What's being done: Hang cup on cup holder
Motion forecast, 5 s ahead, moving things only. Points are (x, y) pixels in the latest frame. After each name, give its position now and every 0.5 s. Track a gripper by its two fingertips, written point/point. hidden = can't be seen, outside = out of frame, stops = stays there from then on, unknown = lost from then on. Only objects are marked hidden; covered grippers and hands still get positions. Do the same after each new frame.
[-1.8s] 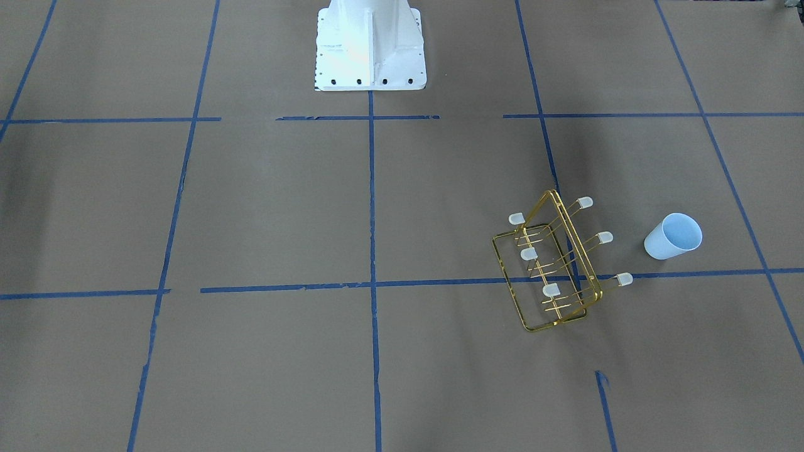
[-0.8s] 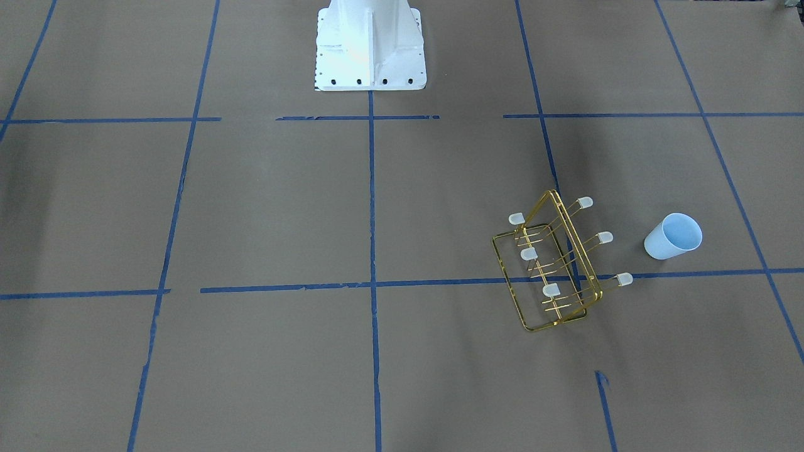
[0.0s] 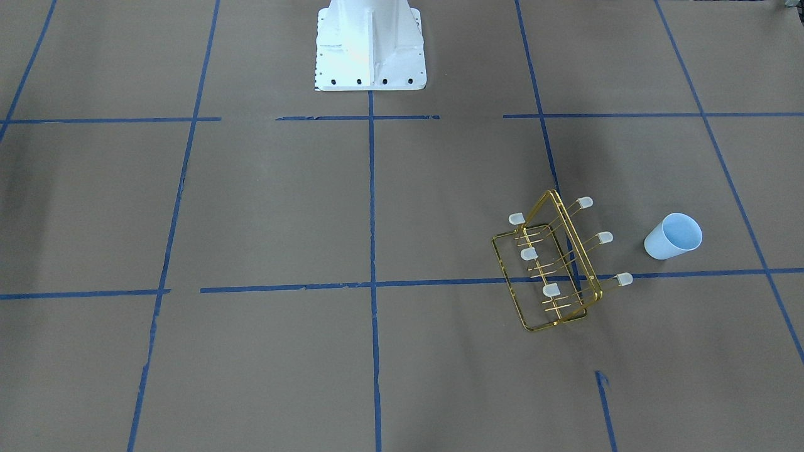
robot's left gripper: outside outside outside outside/(765, 213) (752, 216)/(698, 214) (723, 202)/(674, 201) (717, 188)/(671, 188) (713, 187)/(672, 190) (709, 190)/(668, 195) (696, 199)/(655, 204) (688, 208)/(648, 214)

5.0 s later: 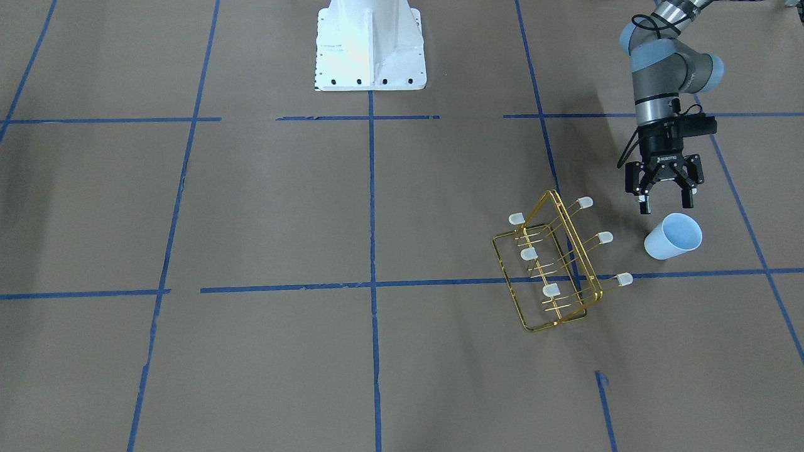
light blue cup: (672, 236) (672, 236) (672, 236) (674, 237) (678, 240) (679, 240) (677, 239) (676, 235) (676, 229) (681, 208) (686, 188)
robot's left gripper: (688, 209)/(648, 214) (688, 213)/(648, 219) (696, 229)/(655, 236) (698, 243)/(657, 250) (705, 247)/(665, 256) (700, 247)/(661, 257) (693, 247)/(656, 255) (691, 247)/(658, 255) (689, 243)/(661, 248) (707, 217)/(673, 221) (711, 200)/(669, 204)

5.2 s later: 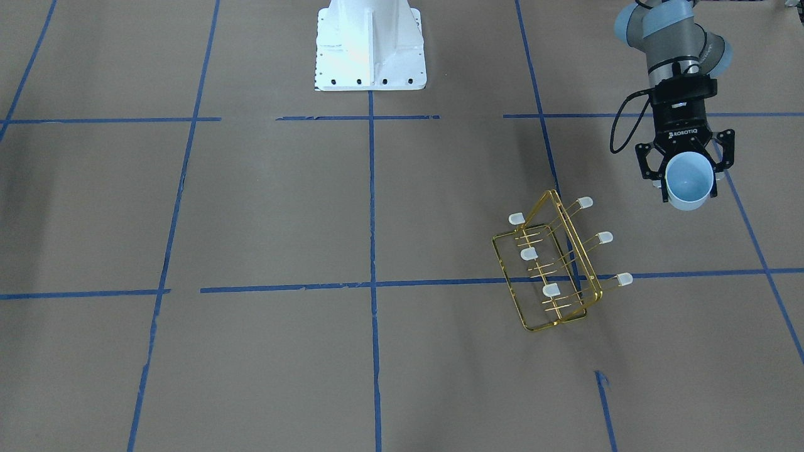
light blue cup: (688, 181) (701, 174) (724, 163) (708, 150) (678, 139) (646, 150) (628, 161) (616, 172) (606, 180) (603, 185) (600, 189)
robot's left gripper: (711, 197)/(668, 202) (727, 186)/(684, 197) (756, 165)/(725, 186) (731, 146)/(720, 166) (680, 139)/(689, 154) (639, 151)/(655, 163) (623, 166)/(641, 176) (612, 176)/(630, 185) (604, 184)/(624, 192) (606, 186)/(625, 193) (599, 191)/(619, 199)

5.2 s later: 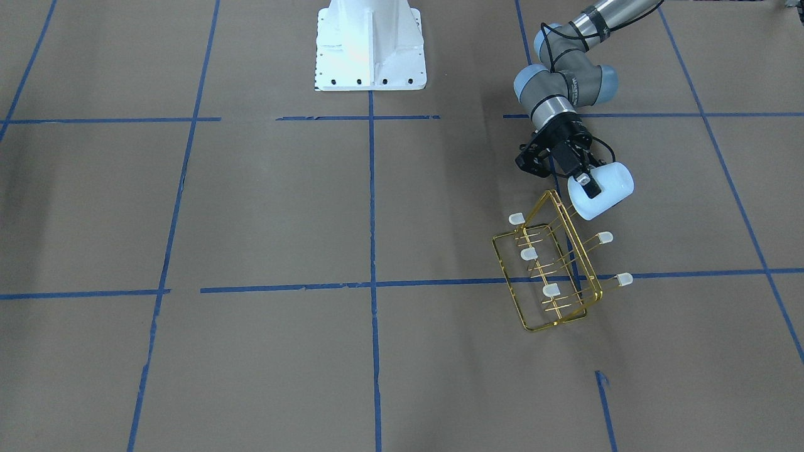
light blue cup: (599, 191) (596, 194) (592, 198) (587, 203) (581, 209) (574, 214) stops
robot's left gripper: (596, 195)/(616, 202) (589, 202)/(608, 209) (587, 204)/(607, 210) (586, 206)/(606, 212) (580, 201)/(608, 210) (584, 199)/(611, 209) (614, 182)/(637, 195) (662, 149)/(671, 172) (691, 135)/(671, 170) (684, 149)/(633, 172) (658, 167)/(601, 168)

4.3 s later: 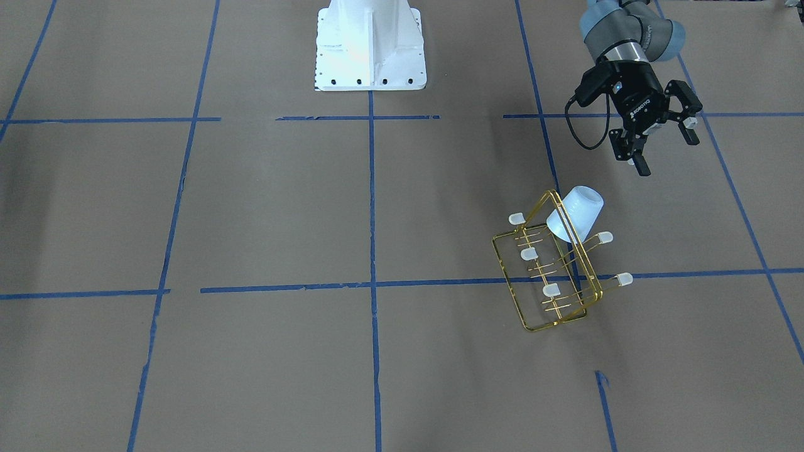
robot's left gripper: (692, 144)/(649, 174) (665, 160)/(607, 167) (660, 180)/(603, 171) (688, 191)/(633, 174) (729, 201)/(676, 186) (770, 186)/(720, 181) outside/(787, 172) outside outside outside outside

